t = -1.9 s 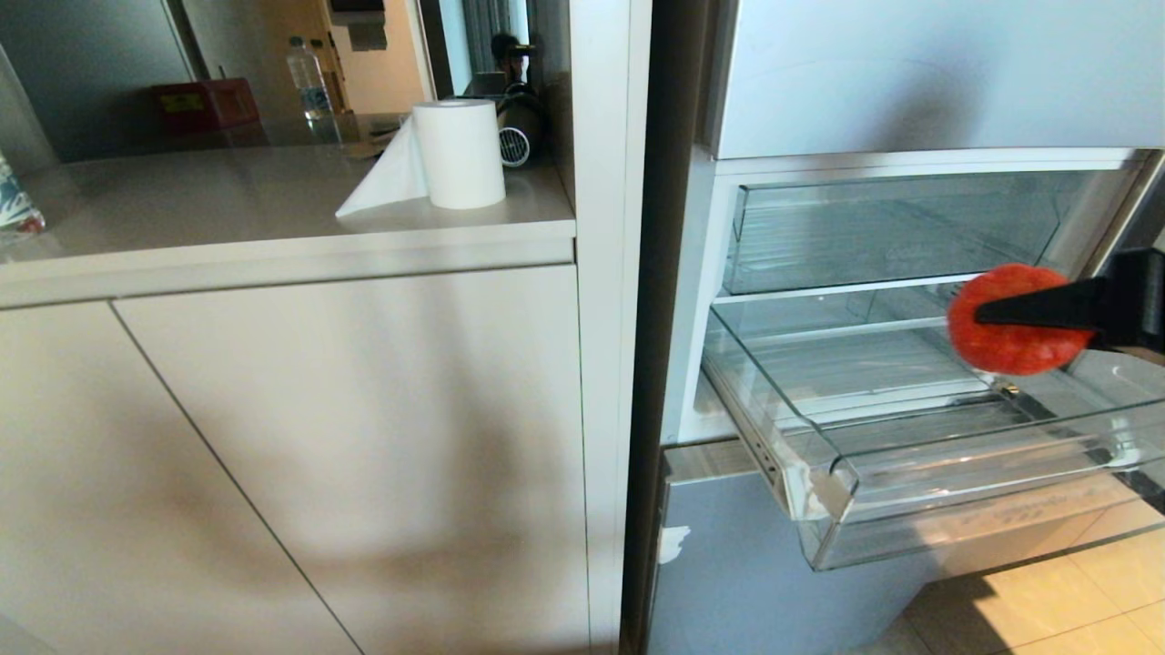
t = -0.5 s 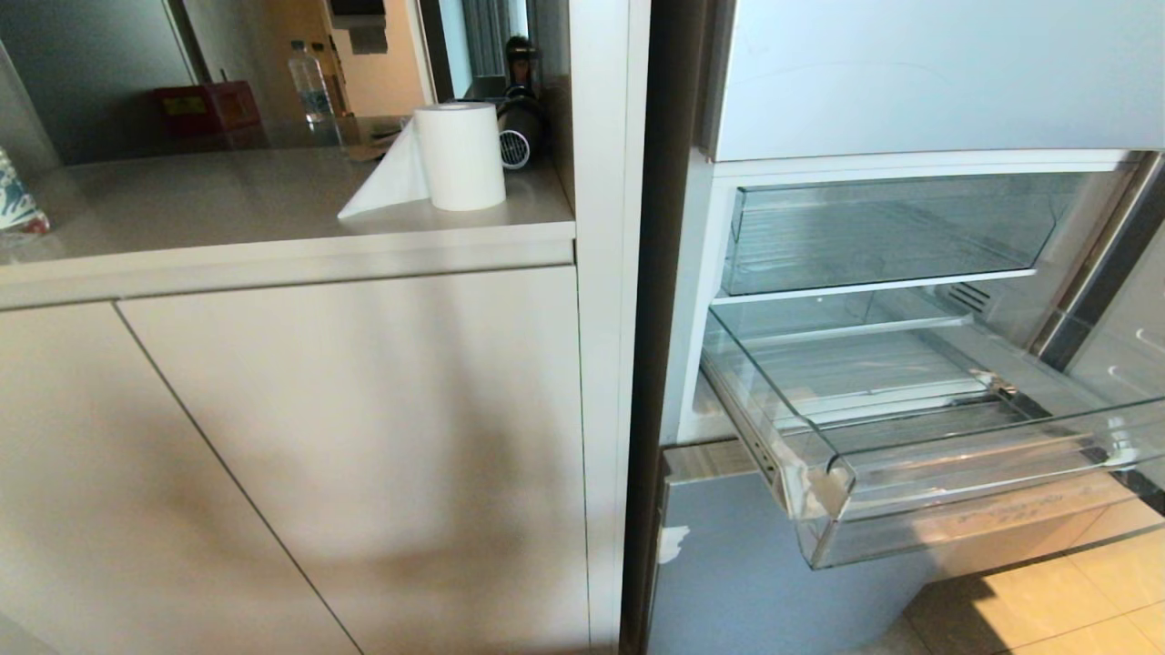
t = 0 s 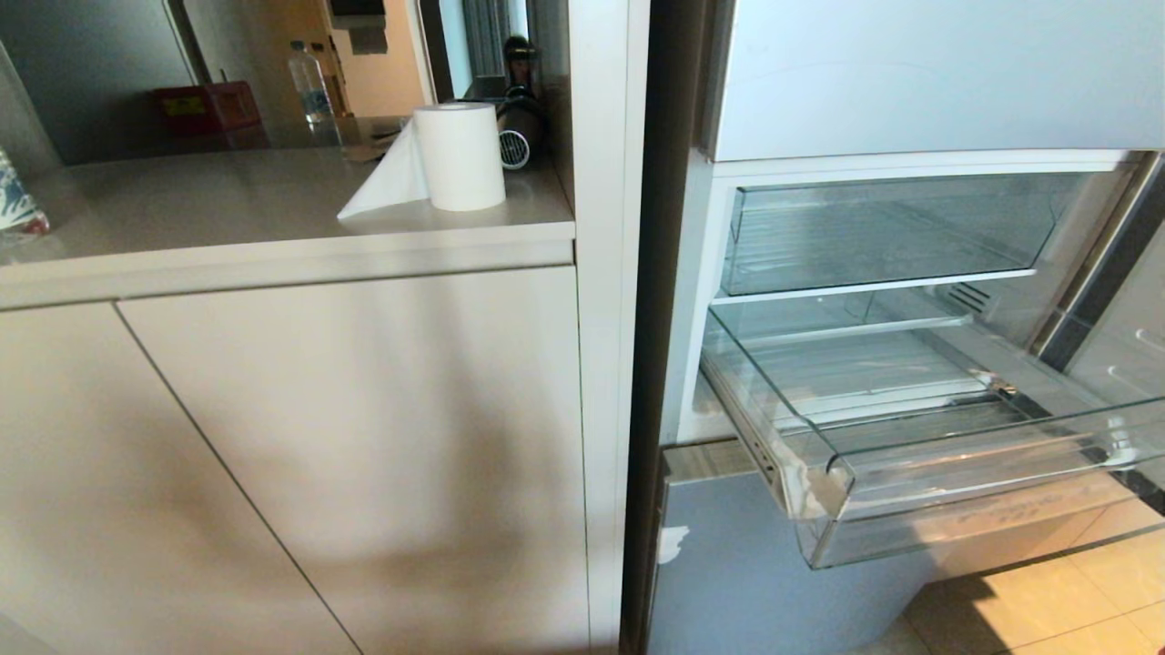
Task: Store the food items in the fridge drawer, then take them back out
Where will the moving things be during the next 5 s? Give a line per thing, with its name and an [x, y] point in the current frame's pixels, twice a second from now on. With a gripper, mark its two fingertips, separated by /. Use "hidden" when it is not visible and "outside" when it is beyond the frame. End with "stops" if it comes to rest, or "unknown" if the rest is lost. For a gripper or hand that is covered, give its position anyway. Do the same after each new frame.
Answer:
robot's right gripper: outside outside/[1034, 322] outside stops

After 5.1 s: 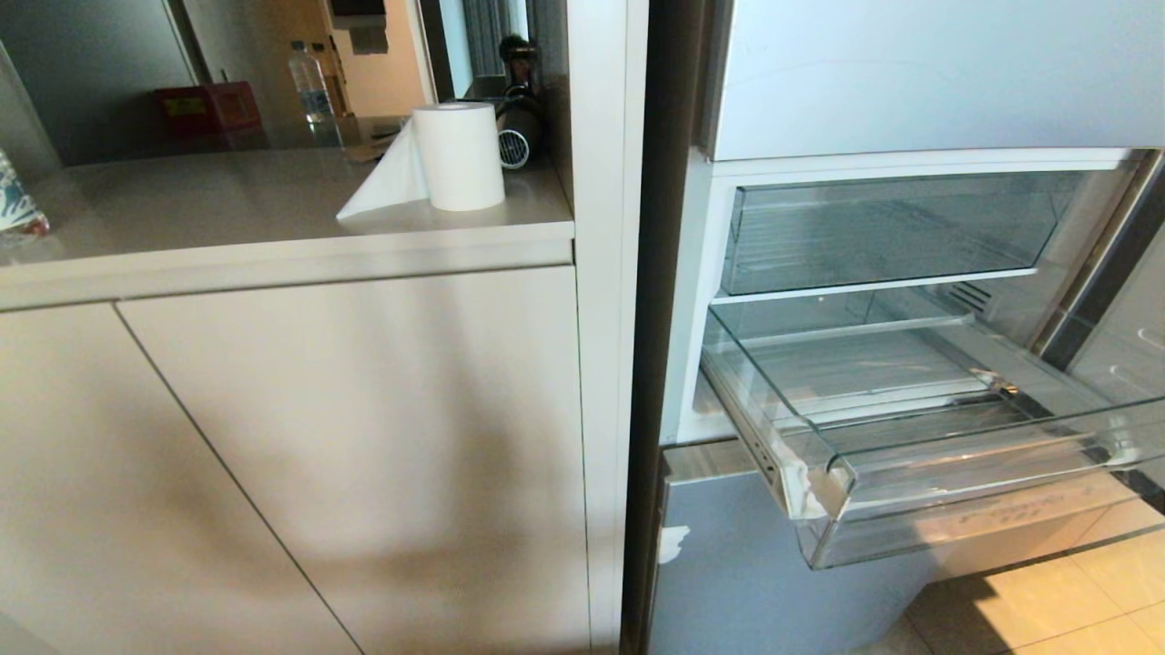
clear plastic fridge drawer: [928, 429] [928, 429] [928, 429] [928, 429] [927, 429] [921, 426] [914, 422] [884, 385] [864, 348] [859, 338] [859, 338]
robot's right gripper: outside outside outside outside outside outside [1094, 564]/[1096, 565] [896, 431]/[897, 432] [842, 401]/[843, 402] [841, 390]/[843, 391] [812, 366]/[813, 367]

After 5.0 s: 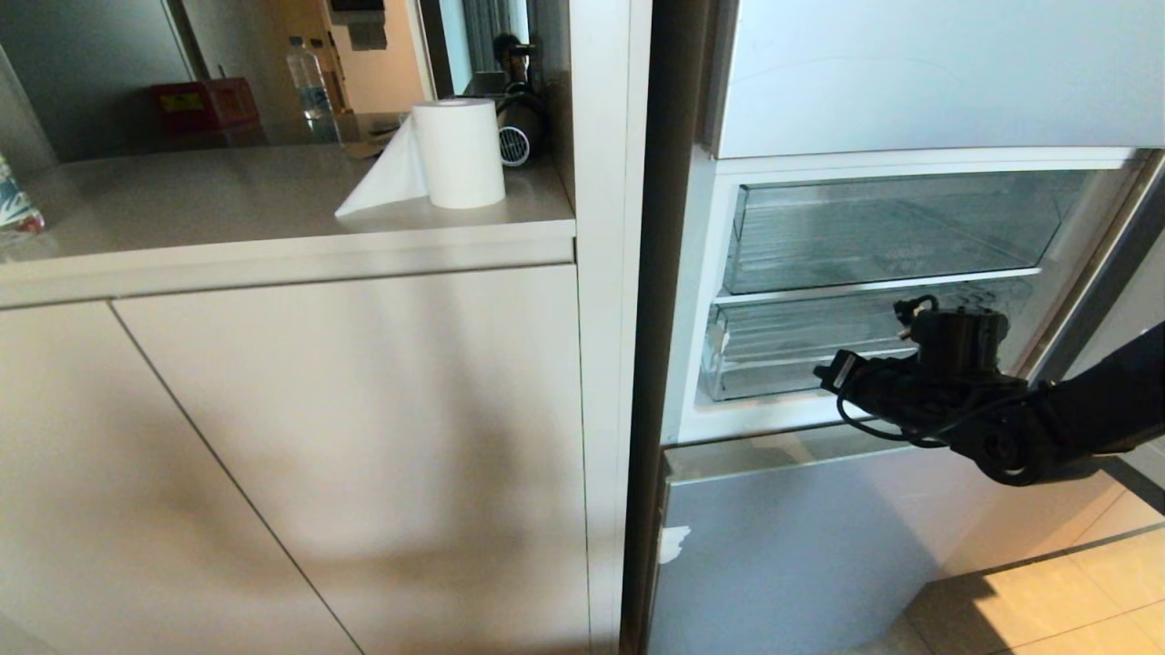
clear plastic fridge drawer: [859, 338] [859, 338] [859, 338] [859, 338] [859, 338] [859, 338] [844, 336] [775, 330] [641, 323] [588, 320] [588, 320]
silver fridge door: [1107, 349] [1107, 349] [1107, 349] [1107, 349] [1107, 349] [1107, 349] [1099, 343] [1065, 327] [999, 314] [972, 309] [972, 309]
robot's right gripper: [812, 366]/[813, 367] [819, 374]/[820, 374] [954, 427]/[955, 427] outside outside outside outside outside outside outside outside

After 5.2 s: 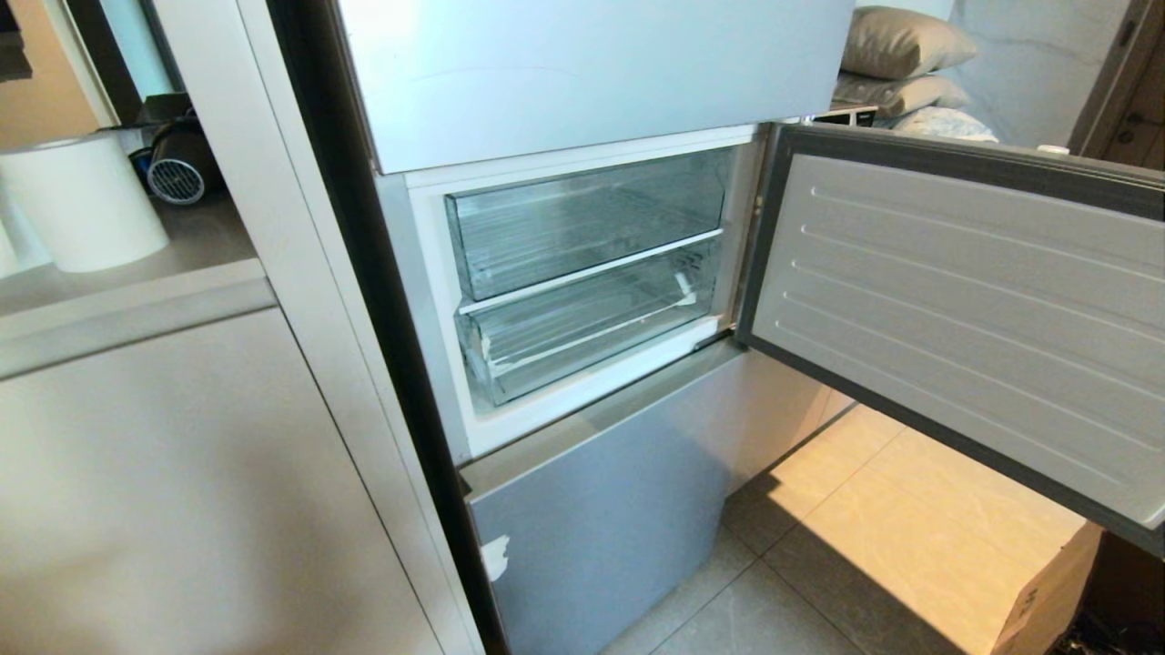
silver fridge door: [972, 309] [972, 309] [972, 309] [972, 309] [970, 317] [961, 346] [952, 374] [898, 386] [814, 386] [624, 311] [597, 295]
robot's right gripper: outside outside outside outside outside outside outside [1029, 283]/[1030, 284] [826, 302]/[827, 303] [660, 276]/[662, 277] [681, 304]/[682, 305]

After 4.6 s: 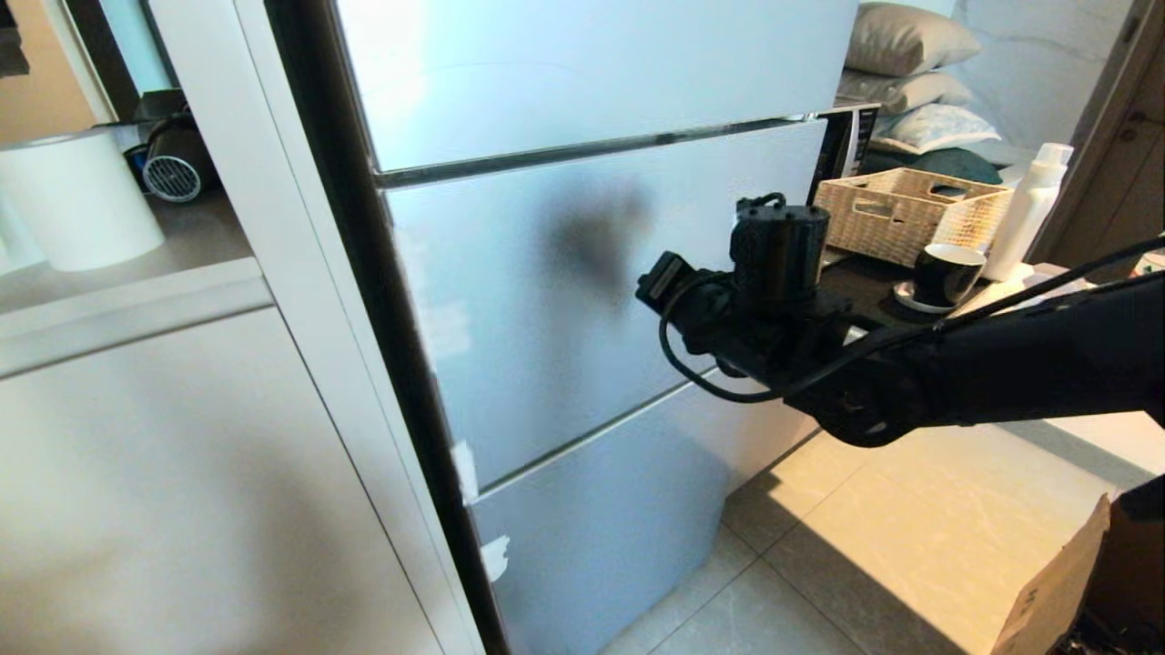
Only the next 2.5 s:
robot's right gripper: [643, 274]/[644, 275] [708, 306]/[710, 307] [1040, 419]/[1042, 419] outside outside outside

